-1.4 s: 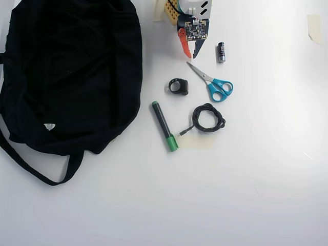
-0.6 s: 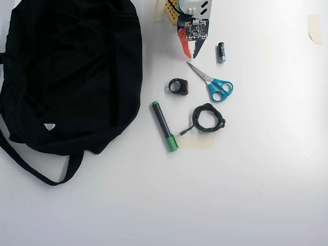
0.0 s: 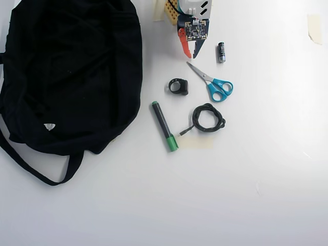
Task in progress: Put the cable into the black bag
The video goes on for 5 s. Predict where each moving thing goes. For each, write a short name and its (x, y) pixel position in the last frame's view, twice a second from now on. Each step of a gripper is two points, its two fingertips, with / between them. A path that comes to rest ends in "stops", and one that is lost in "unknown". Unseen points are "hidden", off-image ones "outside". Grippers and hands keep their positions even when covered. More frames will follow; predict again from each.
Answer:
gripper: (194, 57)/(193, 57) (194, 57)/(193, 57) (194, 57)/(194, 57) (194, 57)/(194, 57) (194, 57)/(194, 58) (197, 68)/(197, 68) (202, 77)/(202, 77) (202, 83)/(202, 83) (204, 100)/(204, 100) (198, 120)/(198, 120) (202, 126)/(202, 126)

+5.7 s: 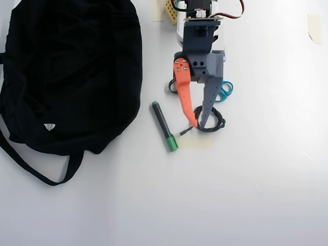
gripper: (200, 131)/(200, 130) (208, 132)/(208, 132) (214, 131)/(214, 131) (207, 122)/(207, 122) (210, 107)/(210, 107) (222, 97)/(218, 101) (220, 99)/(209, 107) (214, 109)/(202, 116) (209, 112)/(197, 120) (209, 118)/(197, 125) (207, 118)/(196, 125)

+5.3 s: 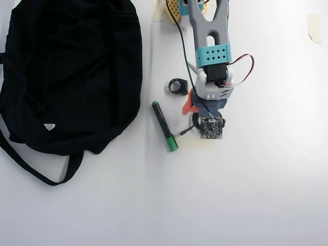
coiled black cable: (207, 118) (207, 118) (207, 118) (218, 117) (216, 118) (219, 119) (222, 115) (200, 110) (146, 99) (85, 56) (73, 49)
gripper: (208, 118)/(197, 125) (209, 120)/(198, 127) (209, 120)/(199, 127) (210, 120)/(208, 121) (207, 121)/(206, 122) (208, 123)/(207, 124) (209, 119)/(207, 120) (196, 113)/(194, 113) (136, 102)/(134, 102) (87, 66)/(85, 66) (59, 32)/(51, 24)

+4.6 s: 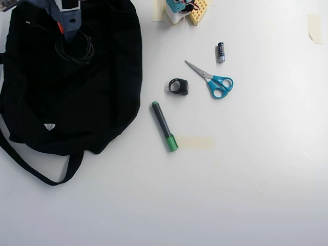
gripper: (71, 46)/(70, 45) (65, 32)/(56, 24) (153, 92)/(153, 92) (179, 72)/(178, 72) (187, 67)/(187, 67) (191, 63)/(191, 63) (191, 61)/(191, 62) (191, 58)/(191, 58) stops

